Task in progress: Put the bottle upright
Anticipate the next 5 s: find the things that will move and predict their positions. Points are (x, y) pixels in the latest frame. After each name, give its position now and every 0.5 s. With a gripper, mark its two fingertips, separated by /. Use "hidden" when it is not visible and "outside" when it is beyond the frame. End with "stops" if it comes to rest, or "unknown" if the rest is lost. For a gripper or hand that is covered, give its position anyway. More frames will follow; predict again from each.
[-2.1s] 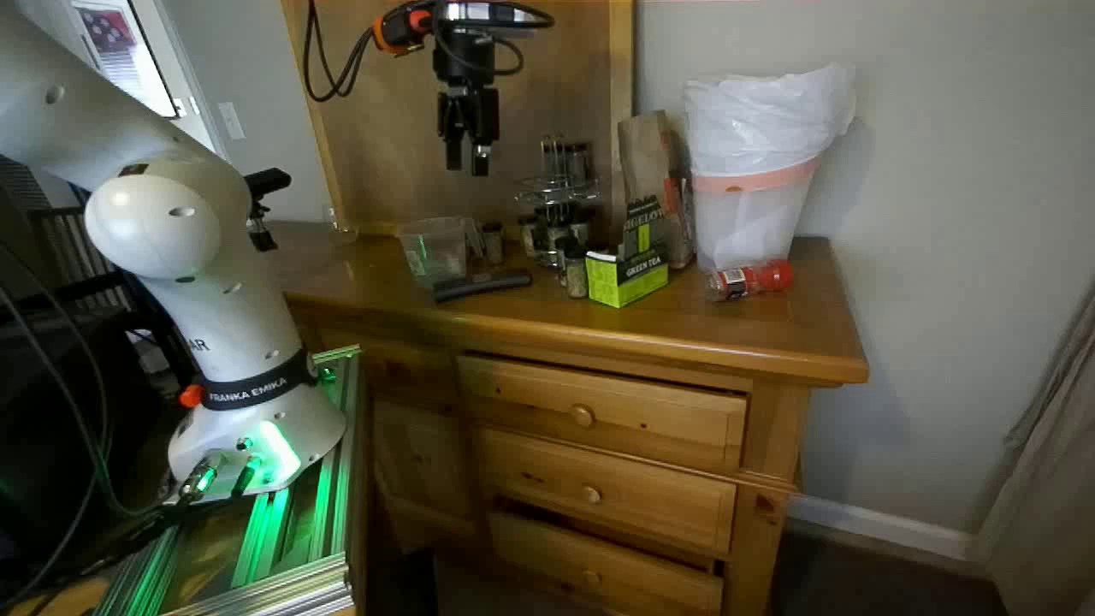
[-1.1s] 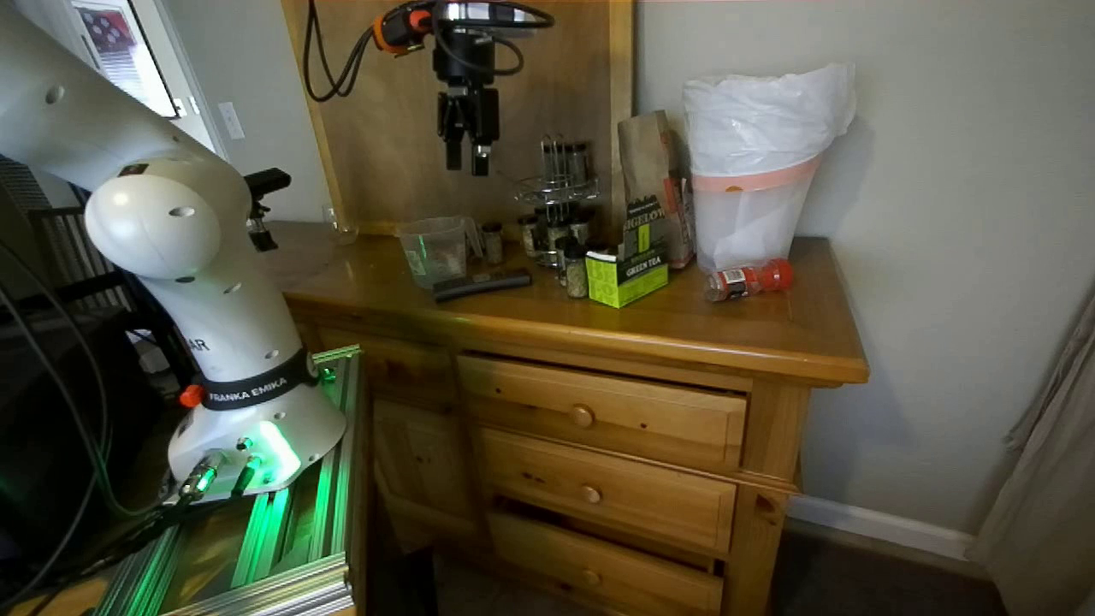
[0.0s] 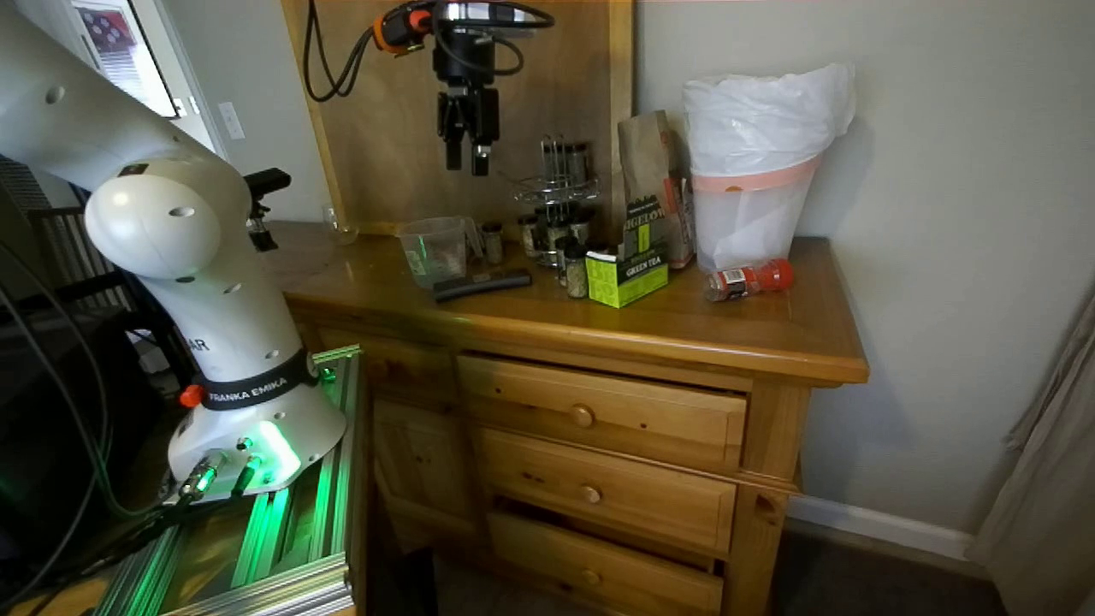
gripper: (481, 175)/(457, 171) (528, 153)/(491, 151) (620, 122)/(582, 108) (625, 124)/(587, 109) (661, 157)/(624, 138) (739, 192)/(695, 172) (746, 194)/(700, 175) (760, 236)/(719, 213) (766, 265)/(727, 240) (753, 281)/(718, 257) (734, 282)/(714, 267)

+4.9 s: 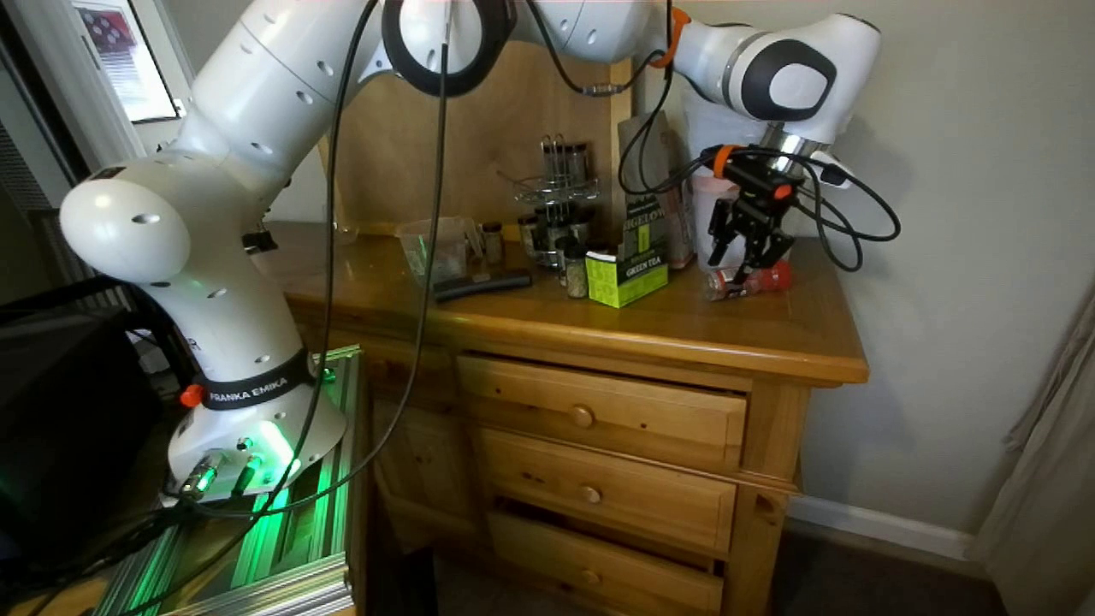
clear spice bottle with red cap: (749, 281) (745, 279) (746, 279) (747, 280) (748, 283) (755, 279) (780, 255) hidden hidden hidden hidden
gripper: (737, 283)/(713, 266) (732, 266)/(729, 263) (756, 269)/(741, 259) (780, 288)/(746, 265) (774, 297)/(745, 276) (773, 289)/(754, 276) (811, 252)/(786, 242) (792, 243)/(768, 232) (767, 237)/(744, 224) (798, 234)/(772, 219) (768, 250)/(738, 241)

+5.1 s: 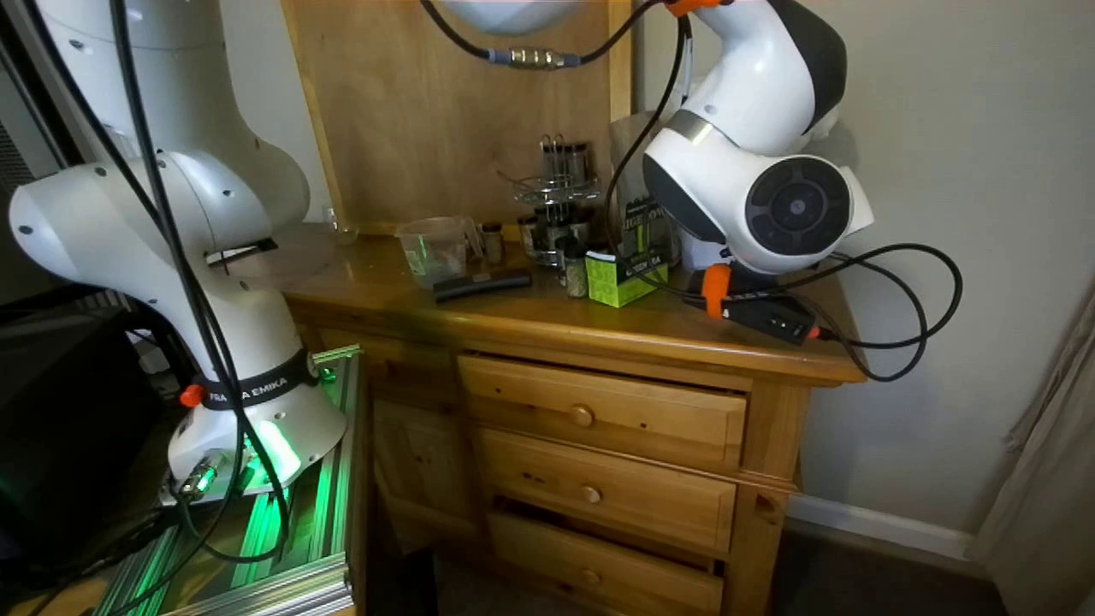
gripper: (767, 257)/(737, 248) (771, 260)/(741, 250) (774, 261)/(745, 251) (793, 242)/(762, 234) (784, 256)/(754, 248) (784, 261)/(754, 253) (787, 262)/(756, 254) (790, 255)/(759, 247) (790, 255)/(755, 247) (805, 260)/(742, 246) (807, 246)/(743, 235)

